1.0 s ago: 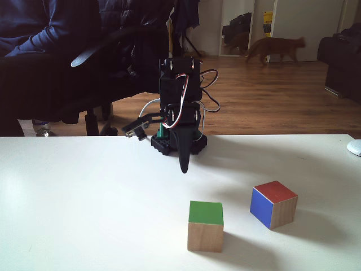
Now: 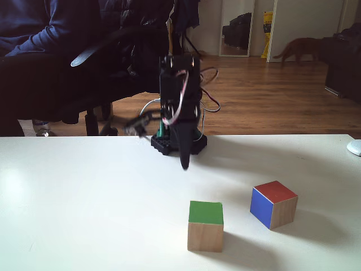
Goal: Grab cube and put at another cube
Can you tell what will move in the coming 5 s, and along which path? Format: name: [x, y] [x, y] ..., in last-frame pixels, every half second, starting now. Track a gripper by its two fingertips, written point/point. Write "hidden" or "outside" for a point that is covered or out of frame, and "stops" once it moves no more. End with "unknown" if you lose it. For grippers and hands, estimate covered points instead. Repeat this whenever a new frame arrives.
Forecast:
wooden cube with green top: [206, 226] [206, 226] [206, 226] [206, 226] [206, 226] [206, 226] [206, 226] [201, 220] [236, 176] [263, 164] [271, 170]
black robot gripper: [185, 168]/[184, 165] [191, 145]/[190, 143] [202, 153]/[200, 149] [195, 193]/[195, 179] [189, 225]/[190, 201] [190, 251]/[191, 219] [202, 251]/[201, 222] [198, 240]/[198, 216] [238, 189]/[233, 176] [268, 176]/[258, 165] [280, 183]/[265, 169]

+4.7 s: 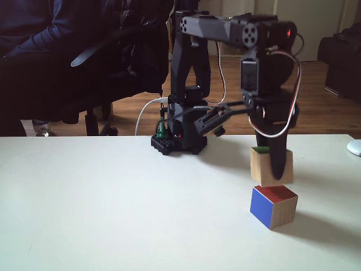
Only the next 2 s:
wooden cube with green top: [271, 166] [270, 173] [270, 177] stops
black robot gripper: [278, 179]/[266, 167] [281, 187]/[265, 171] [269, 188]/[252, 172] [231, 178]/[222, 167] [194, 168]/[192, 162]

